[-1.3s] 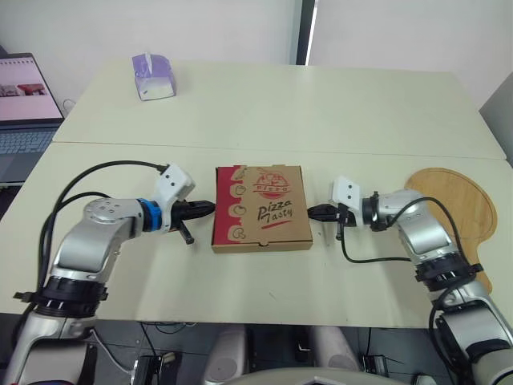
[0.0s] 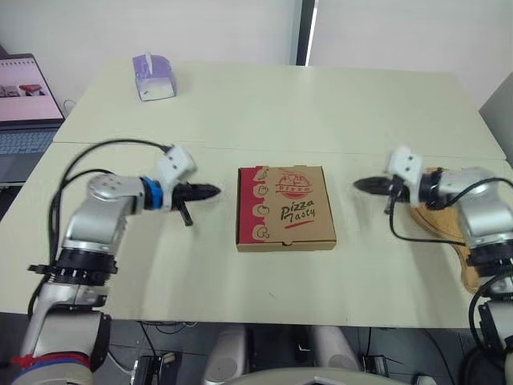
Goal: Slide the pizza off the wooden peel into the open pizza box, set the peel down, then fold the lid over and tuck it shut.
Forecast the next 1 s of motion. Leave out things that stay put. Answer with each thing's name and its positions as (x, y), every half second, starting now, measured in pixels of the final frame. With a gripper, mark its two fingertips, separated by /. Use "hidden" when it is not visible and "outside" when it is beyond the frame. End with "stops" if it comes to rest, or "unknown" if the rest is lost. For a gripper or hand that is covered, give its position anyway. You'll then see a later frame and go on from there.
left gripper: (220, 189)/(220, 192) (197, 207)/(198, 209) (178, 236)/(187, 262)
right gripper: (354, 183)/(354, 185) (360, 216)/(360, 217) (365, 232)/(363, 266)

